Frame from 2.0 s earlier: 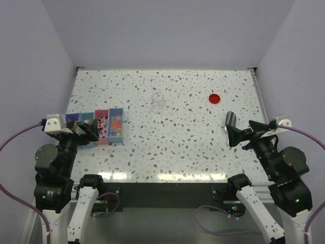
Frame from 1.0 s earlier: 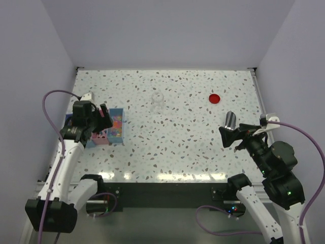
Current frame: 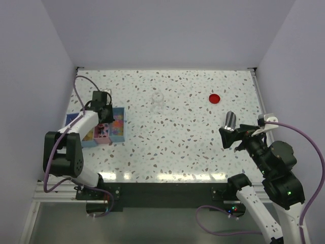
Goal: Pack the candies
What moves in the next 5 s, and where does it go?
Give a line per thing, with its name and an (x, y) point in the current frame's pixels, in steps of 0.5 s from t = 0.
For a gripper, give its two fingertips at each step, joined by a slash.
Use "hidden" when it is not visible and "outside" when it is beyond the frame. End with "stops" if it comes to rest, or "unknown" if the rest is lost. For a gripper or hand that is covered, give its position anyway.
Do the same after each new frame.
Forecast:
four-compartment candy tray: (95, 127) (124, 127) (130, 126) (137, 125) (139, 125) stops
clear jar: (157, 101) (157, 101) (157, 101) (157, 101) (158, 101) (160, 101) (161, 101) (175, 113) (183, 136) (176, 140) (176, 140)
robot's left gripper: (111, 120)/(112, 120) (137, 126)/(138, 126) (153, 129)/(153, 129) (148, 118)/(158, 125) (141, 91)/(150, 93) (149, 94)/(155, 95) (153, 95)/(155, 95) (169, 99)/(170, 99) (181, 128)/(181, 129) (173, 131)/(173, 131) (169, 129)/(176, 135)
robot's right gripper: (220, 127)/(239, 123) (220, 127)/(239, 123) (218, 128)/(237, 123) (215, 129)/(234, 123) (201, 118)/(218, 114) (203, 127)/(221, 123) (204, 130)/(222, 126) (206, 129)/(224, 126) (212, 127)/(231, 126) (212, 130)/(231, 130) (210, 130)/(228, 129)

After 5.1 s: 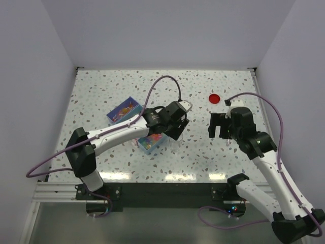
metal scoop: (230, 125) (230, 125) (230, 125) (228, 124) (224, 121) (217, 117) (211, 112) (210, 113) (209, 114) (206, 114) (198, 115)
robot's left gripper: (167, 126)/(178, 134) (128, 109)/(147, 114) (116, 123)/(135, 127) (114, 119)/(133, 123) (118, 120)/(136, 124) (152, 107)/(168, 117) (181, 115)/(192, 129) (194, 119)/(202, 131) (194, 120)/(200, 127) (196, 123)/(198, 125) (188, 123)/(189, 124)
robot's right gripper: (209, 128)/(228, 128) (218, 118)/(236, 119) (233, 118)/(244, 122) (231, 120)/(235, 121) (233, 119)/(233, 119) (220, 110)/(220, 110) (217, 109)/(217, 109) (216, 116)/(216, 116) (215, 117)/(215, 118) (214, 117)/(214, 117) (204, 113)/(212, 121)

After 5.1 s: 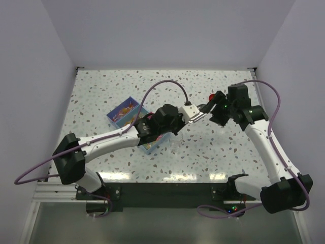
metal scoop: (196, 115) (189, 118) (188, 119) (186, 119) (184, 118) (184, 116) (183, 117) (182, 117) (177, 117) (163, 113) (151, 113)
robot's left gripper: (185, 121)/(186, 122) (176, 123)/(177, 124) (176, 123)/(177, 125) (175, 125)/(176, 126) (170, 121)/(173, 126) (172, 121)/(174, 126) (174, 123)/(175, 125) (173, 123)/(173, 124) (170, 123)/(171, 125) (161, 121)/(162, 122) (136, 117)/(137, 118)
robot's right gripper: (201, 110)/(210, 118) (196, 107)/(202, 112) (195, 111)/(199, 113) (195, 113)/(195, 113) (194, 112)/(194, 112) (193, 111)/(193, 111) (193, 111)/(193, 111) (192, 112)/(192, 112) (190, 113)/(190, 113) (188, 109)/(193, 111) (170, 120)/(177, 118)

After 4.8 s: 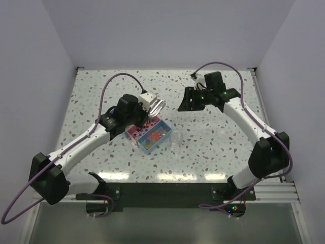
four-compartment candy tray: (139, 125) (139, 125) (140, 125) (141, 125) (142, 124) (147, 122) (152, 119) (155, 118) stops
metal scoop: (155, 110) (146, 116) (145, 124) (149, 132) (150, 132) (153, 131) (156, 131) (157, 132) (158, 132) (158, 130) (159, 120)
robot's left gripper: (146, 117)/(148, 118) (130, 121)/(132, 122) (140, 130)/(141, 131) (141, 134)/(142, 136) (140, 135)/(142, 137) (144, 133)/(145, 134) (147, 131)/(148, 133) (149, 131)/(150, 133) (148, 133)/(149, 135) (149, 129)/(150, 131) (148, 122)/(149, 124)
robot's right gripper: (178, 110)/(185, 110) (166, 126)/(171, 123) (168, 124)/(169, 123) (169, 124)/(170, 123) (171, 123)/(173, 122) (172, 122)/(173, 121) (180, 123)/(181, 122) (181, 123)/(182, 122) (182, 123)/(183, 123) (183, 117)/(191, 116) (173, 111)/(181, 110)

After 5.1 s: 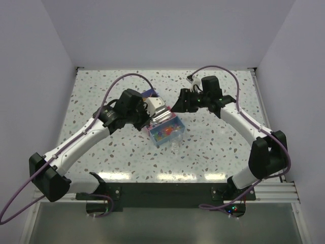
metal scoop: (159, 117) (161, 116) (163, 116) (165, 117) (165, 118) (166, 118) (161, 119) (157, 125) (157, 130) (157, 131) (157, 133)
robot's left gripper: (148, 121)/(149, 123) (152, 120)/(153, 122) (148, 115)/(152, 124) (149, 118)/(152, 127) (151, 120)/(152, 126) (151, 123)/(152, 125) (150, 123)/(150, 124) (145, 125)/(146, 127) (145, 129)/(146, 131) (147, 130)/(148, 132) (147, 130)/(148, 132)
robot's right gripper: (171, 110)/(178, 110) (169, 109)/(172, 110) (174, 110)/(174, 110) (175, 111)/(175, 111) (175, 113)/(175, 113) (175, 112)/(175, 112) (175, 116)/(175, 116) (178, 113)/(187, 112) (182, 119)/(192, 117) (183, 118)/(193, 116) (183, 119)/(190, 118)

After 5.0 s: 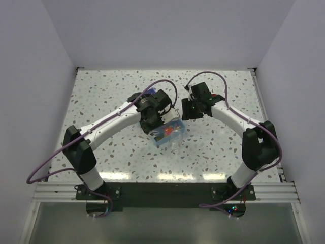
robot's left gripper: (147, 130)/(148, 132) (147, 130)/(148, 132) (144, 132)/(145, 134) (142, 133)/(143, 135) (144, 134)/(145, 136) (143, 136)/(144, 138) (144, 135)/(145, 137) (145, 135)/(147, 136) (148, 138)/(149, 139) (151, 136)/(152, 138) (147, 136)/(149, 138)
robot's right gripper: (182, 119)/(189, 118) (180, 122)/(182, 121) (176, 127)/(177, 127) (174, 129)/(175, 129) (174, 129)/(175, 129) (174, 129)/(175, 128) (174, 128)/(175, 128) (174, 128)/(175, 127) (174, 127)/(175, 127) (176, 125)/(177, 125) (176, 125)/(177, 125)

